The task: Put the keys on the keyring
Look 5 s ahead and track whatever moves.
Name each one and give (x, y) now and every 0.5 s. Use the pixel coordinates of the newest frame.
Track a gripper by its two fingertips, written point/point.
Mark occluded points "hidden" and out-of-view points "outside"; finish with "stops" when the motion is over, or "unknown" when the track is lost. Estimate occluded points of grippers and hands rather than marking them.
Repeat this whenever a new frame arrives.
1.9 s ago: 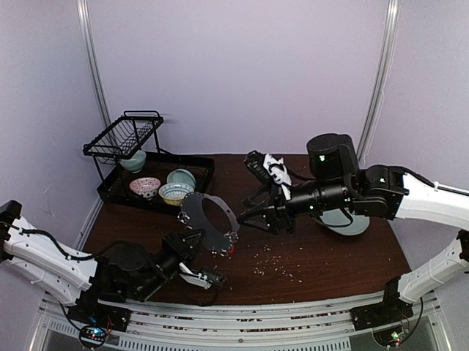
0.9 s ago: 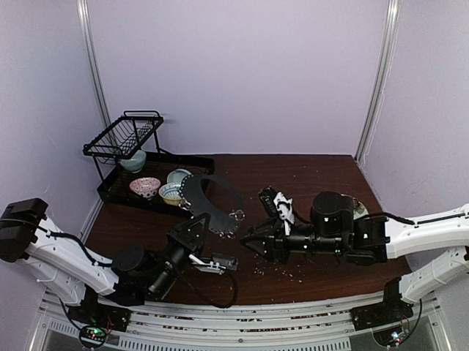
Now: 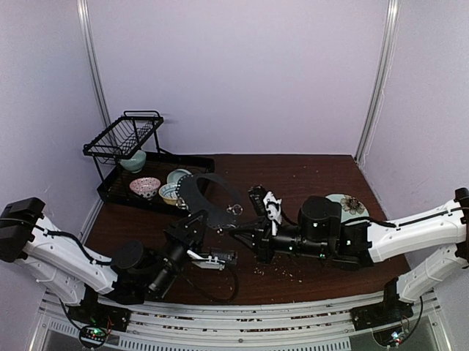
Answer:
metal keyring plate with rings: (208, 202) (237, 215) (276, 232) (291, 236) (286, 235) (280, 234) (288, 238) (288, 237) (290, 233) (292, 228) (277, 229)
key with red tag: hidden hidden (285, 223) (294, 226) (288, 224) (282, 223) (291, 228) (290, 227) (292, 223) (295, 219) (279, 219)
key with green tag: hidden hidden (152, 266) (153, 266) (154, 265) (154, 265) (154, 265) (166, 265) (204, 267) (241, 269) (254, 269)
left gripper: (204, 211)/(207, 214) (214, 222)/(214, 225) (191, 247)/(187, 252) (153, 266)/(147, 271) (149, 268)/(142, 272) (150, 267)/(144, 271) (149, 268)/(144, 272) (161, 267)/(157, 271) (199, 264)/(196, 267) (237, 261)/(235, 264) (241, 250)/(240, 254)
right gripper: (229, 230)/(229, 233) (251, 216)/(250, 220) (273, 208)/(273, 211) (280, 210)/(280, 213) (283, 211)/(283, 214) (281, 212)/(281, 215) (281, 213)/(281, 216) (282, 211)/(282, 214) (285, 207)/(285, 210) (288, 203)/(288, 206) (274, 203)/(274, 206)

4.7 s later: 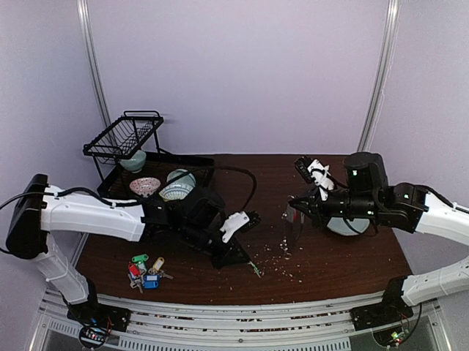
metal keyring plate with rings: (293, 227) (269, 231) (244, 235) (223, 238) (222, 238) (217, 238) (221, 239) (218, 240) stops
key with red tag: (295, 217) (269, 221) (243, 224) (221, 227) (220, 225) (216, 223) (221, 225) (216, 226) (218, 227) (217, 225) (215, 223)
left gripper: (251, 260)/(249, 263) (236, 244)/(235, 250) (222, 227)/(221, 237) (210, 213)/(210, 226) (212, 209)/(212, 219) (212, 208)/(212, 217) (214, 209)/(213, 215) (214, 211)/(214, 214) stops
right gripper: (289, 201)/(289, 204) (265, 205)/(266, 208) (241, 208)/(242, 211) (221, 211)/(221, 214) (217, 210)/(217, 213) (215, 209)/(215, 213) (216, 210)/(217, 214) (216, 211)/(217, 215) (217, 211)/(218, 215) (216, 210)/(217, 215) (215, 206)/(217, 215)

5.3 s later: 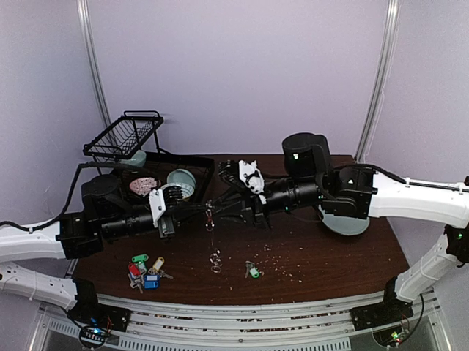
metal keyring plate with rings: (213, 234) (213, 232) (214, 233) (216, 245) (206, 238) (208, 238) (207, 232) (202, 223) (205, 222) (205, 227) (204, 227)
key with red tag: (210, 220) (210, 219) (213, 221) (223, 232) (202, 225) (204, 224) (203, 219) (194, 215) (190, 216) (194, 217) (194, 217)
left gripper: (208, 206)/(208, 209) (208, 205)/(208, 208) (208, 205)/(208, 209) (206, 211)/(206, 218) (203, 208)/(202, 216) (204, 208)/(204, 213) (203, 203)/(203, 206) (200, 194)/(200, 197) stops
right gripper: (213, 203)/(215, 215) (212, 203)/(214, 212) (211, 205)/(213, 211) (209, 212)/(210, 216) (204, 209)/(205, 212) (204, 208)/(205, 212) (217, 201)/(217, 205) (243, 212)/(246, 216) (251, 261)/(257, 264) (247, 264)/(251, 267) (246, 264)/(249, 266)

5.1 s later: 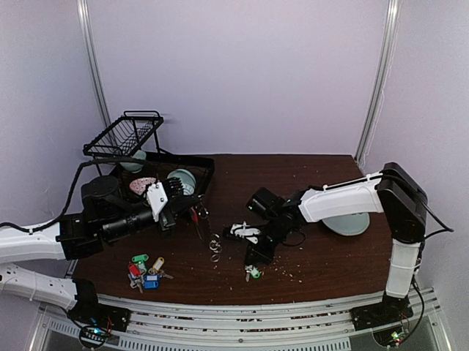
metal keyring plate with rings: (204, 227) (204, 225) (215, 228) (215, 236) (217, 244) (209, 257) (212, 261) stops
key with red tag: (194, 217) (190, 217) (204, 219) (208, 224) (216, 232) (213, 243) (214, 248) stops
key with green tag: (253, 272) (250, 252) (235, 229) (225, 218) (226, 232) (229, 243) (226, 250) stops
left gripper: (202, 197)/(202, 200) (202, 199)/(202, 202) (208, 205)/(208, 208) (210, 210)/(210, 213) (212, 221)/(212, 224) (213, 232)/(213, 234) (213, 237)/(213, 240) (213, 240)/(213, 242) (213, 239)/(213, 241) (212, 236)/(212, 239) (211, 234)/(211, 237)
right gripper: (246, 264)/(249, 266) (249, 245)/(251, 247) (235, 214)/(236, 217) (224, 206)/(225, 208) (224, 218)/(226, 221) (227, 229)/(228, 232) (224, 236)/(226, 239) (222, 238)/(223, 241) (221, 237)/(222, 240) stops

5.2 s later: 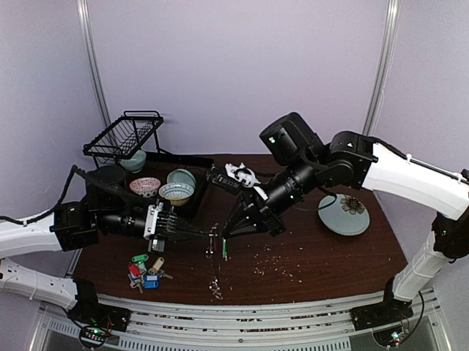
metal keyring plate with rings: (215, 260) (217, 259) (218, 260) (214, 259) (211, 258) (211, 260) (212, 263) (216, 262) (209, 255) (205, 246) (205, 241)
key with red tag: (214, 247) (214, 246) (216, 246) (215, 246) (213, 246) (212, 247) (212, 249) (214, 249) (207, 240) (203, 229) (202, 223)
key with green tag: (224, 249) (222, 244) (221, 244) (221, 245) (220, 246) (218, 246) (216, 248) (217, 247) (213, 241) (208, 230) (207, 223)
left gripper: (211, 233)/(211, 236) (211, 234)/(211, 236) (211, 234)/(211, 237) (211, 234)/(211, 237) (211, 234)/(211, 237) (211, 235)/(211, 238) (210, 236)/(210, 239) (210, 233)/(210, 236) (205, 224)/(205, 227) (201, 212)/(201, 215) (202, 205)/(202, 208)
right gripper: (222, 234)/(224, 237) (219, 230)/(221, 233) (218, 231)/(219, 234) (218, 232)/(219, 235) (217, 233)/(218, 236) (215, 233)/(216, 236) (213, 235)/(215, 238) (214, 233)/(215, 235) (210, 226)/(212, 229) (205, 214)/(206, 217) (204, 207)/(206, 211)

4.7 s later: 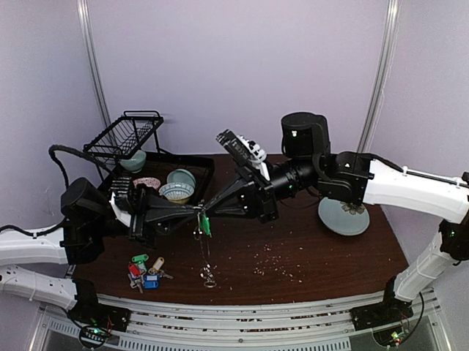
metal keyring plate with rings: (204, 243) (206, 240) (207, 238) (206, 238) (204, 239) (198, 242) (200, 238) (205, 232) (206, 230) (202, 231) (207, 229)
key with red tag: (202, 225) (203, 222) (203, 222) (202, 222) (197, 224) (189, 229) (195, 220) (199, 214) (197, 216) (189, 222) (193, 222)
key with green tag: (206, 225) (207, 221) (207, 221) (208, 220) (208, 219) (208, 219) (205, 214) (204, 209) (204, 211) (203, 209) (207, 207)
left gripper: (200, 208)/(200, 211) (203, 204)/(203, 207) (203, 203)/(203, 205) (203, 202)/(203, 205) (202, 202)/(202, 205) (201, 202)/(201, 205) (200, 199)/(200, 202) (199, 195)/(199, 198) (198, 195)/(198, 198) (198, 196)/(198, 199) (203, 195)/(203, 198)
right gripper: (203, 209)/(204, 213) (205, 205)/(207, 210) (207, 204)/(210, 212) (205, 202)/(207, 208) (202, 201)/(204, 205) (200, 199)/(202, 203) (205, 188)/(206, 197) (206, 184)/(204, 194) (200, 191)/(201, 199) (198, 195)/(200, 200) (205, 195)/(206, 199)

